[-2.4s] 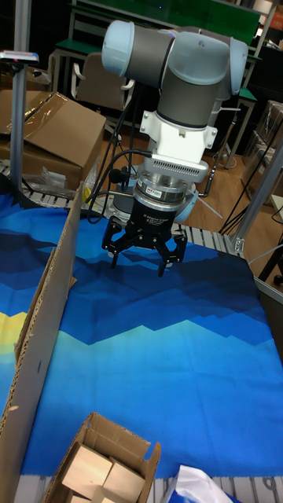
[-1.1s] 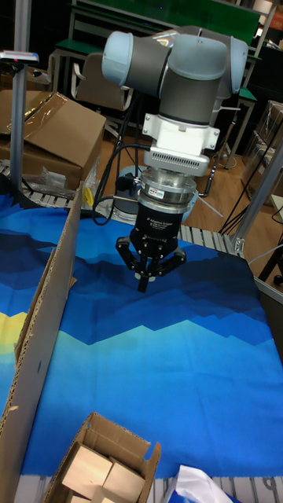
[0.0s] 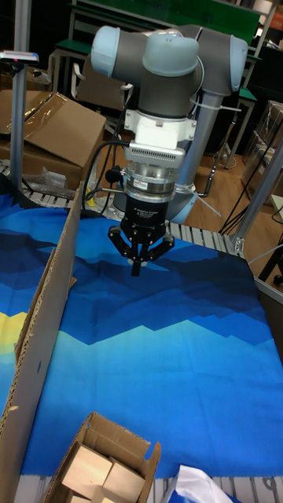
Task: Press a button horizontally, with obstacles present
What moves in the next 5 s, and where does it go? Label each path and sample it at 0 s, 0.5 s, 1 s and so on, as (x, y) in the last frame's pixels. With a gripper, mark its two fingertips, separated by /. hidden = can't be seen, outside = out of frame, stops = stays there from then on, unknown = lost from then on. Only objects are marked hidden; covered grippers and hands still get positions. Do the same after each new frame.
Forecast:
black two-finger robot gripper: (134, 275)/(137, 276) (130, 273)/(133, 274) (127, 272)/(130, 273) (124, 271)/(128, 272) (122, 271)/(126, 272) (128, 270)/(131, 271) (134, 270)/(137, 270) (143, 255)/(147, 256) (154, 237)/(158, 237) (165, 218)/(169, 219) (161, 214)/(165, 214)

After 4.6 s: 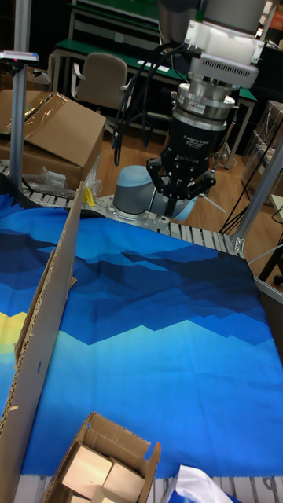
black two-finger robot gripper: (167, 215)/(171, 216) (159, 213)/(163, 214) (152, 212)/(156, 213) (138, 209)/(142, 210) (95, 204)/(99, 204) (80, 203)/(84, 203) (72, 203)/(76, 204) (60, 204)/(64, 205) (31, 209)/(35, 210) (10, 229)/(14, 230) outside

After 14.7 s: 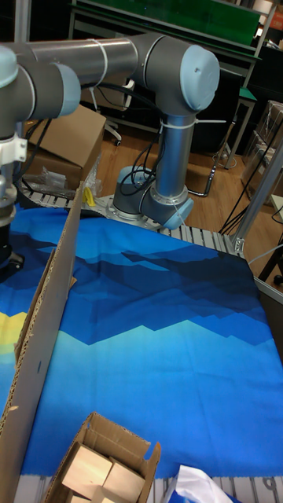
black two-finger robot gripper: outside outside outside outside outside (0, 278)/(2, 279) (3, 265)/(6, 266) (8, 244)/(13, 244) (37, 238)/(41, 239) (66, 233)/(70, 234) (89, 234)/(93, 235)

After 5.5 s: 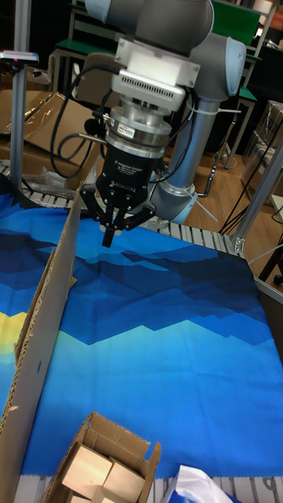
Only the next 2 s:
black two-finger robot gripper: (104, 246)/(108, 247) (113, 247)/(117, 248) (123, 248)/(127, 249) (132, 252)/(136, 253) (142, 256)/(146, 257)

